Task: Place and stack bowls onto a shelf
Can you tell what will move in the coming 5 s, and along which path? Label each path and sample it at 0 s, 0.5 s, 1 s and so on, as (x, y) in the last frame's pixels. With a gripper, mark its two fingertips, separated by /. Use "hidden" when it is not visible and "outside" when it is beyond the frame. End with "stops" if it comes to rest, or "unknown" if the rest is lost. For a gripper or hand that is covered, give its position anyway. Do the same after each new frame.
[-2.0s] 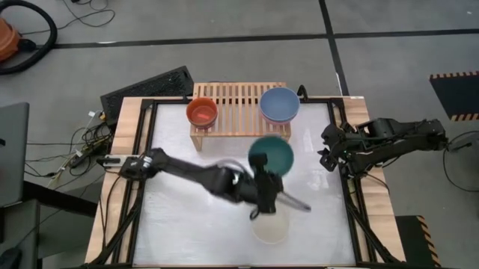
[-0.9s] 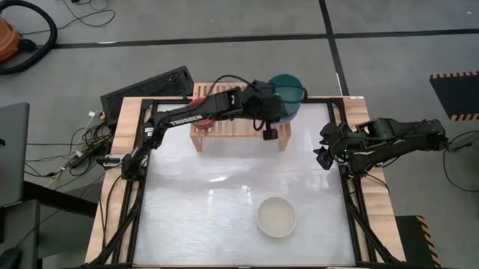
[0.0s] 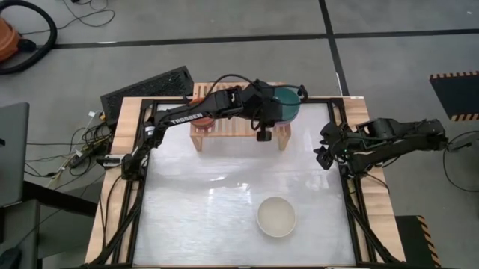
white bowl: (276, 217) (276, 217) (276, 217) (276, 217) (276, 217) (276, 217) (277, 215) (272, 208) (270, 187) (273, 147) (283, 106)
robot's left gripper: (282, 116)/(281, 119) (285, 102)/(286, 111) (283, 162)/(281, 171) (275, 226)/(270, 235) (278, 229)/(273, 238) (275, 231)/(271, 239) (270, 227)/(268, 233) (269, 229)/(269, 229) (270, 214)/(270, 214) (277, 172)/(277, 172) (289, 127)/(289, 127)

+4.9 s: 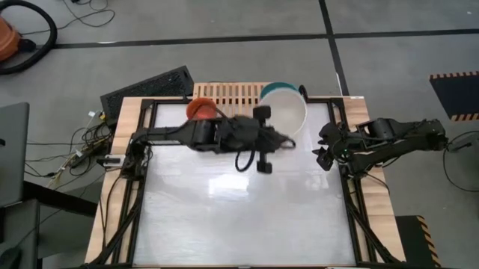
white bowl: (283, 112) (281, 84) (277, 82) (279, 87) (280, 90) (281, 94) stops
robot's left gripper: (288, 137)/(288, 137) (288, 102)/(288, 102) (282, 100)/(282, 100) (283, 106)/(283, 106) (283, 110)/(283, 110) (283, 110)/(283, 111) (285, 95)/(285, 104) (284, 70)/(287, 81) (250, 78)/(254, 88) (243, 87)/(245, 95) (243, 88)/(246, 96)
robot's right gripper: (312, 151)/(318, 143) (312, 149)/(318, 141) (312, 146)/(319, 138) (313, 143)/(319, 136) (313, 144)/(319, 136) (313, 144)/(319, 136) (313, 144)/(319, 136) (292, 123)/(297, 114) (287, 89)/(287, 89) (280, 98)/(281, 98) (296, 86)/(296, 85)

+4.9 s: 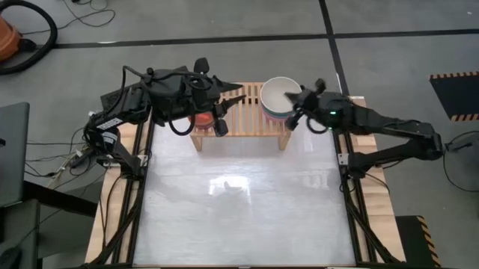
robot's left gripper: (243, 87)/(246, 95) (230, 105)/(231, 111) (208, 123)/(210, 127) (180, 137)/(181, 139) (172, 145)/(173, 147) (177, 167)/(177, 170) (154, 173)/(151, 176) (173, 186)/(171, 189) (169, 204)/(166, 207) (165, 210)/(162, 212) (134, 227)/(130, 228)
robot's right gripper: (285, 94)/(286, 94) (331, 82)/(332, 81) (351, 102)/(351, 101) (346, 115)/(346, 113) (336, 125)/(336, 124) (320, 154)/(319, 152) (312, 153)/(311, 151) (301, 157)/(301, 156) stops

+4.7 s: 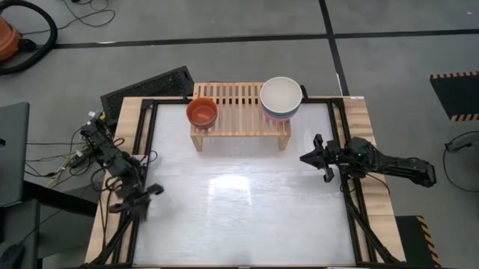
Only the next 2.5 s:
robot's left gripper: (146, 222)/(143, 224) (138, 226)/(135, 227) (134, 227)/(131, 228) (145, 223)/(141, 224) (149, 221)/(146, 222) (149, 221)/(146, 222)

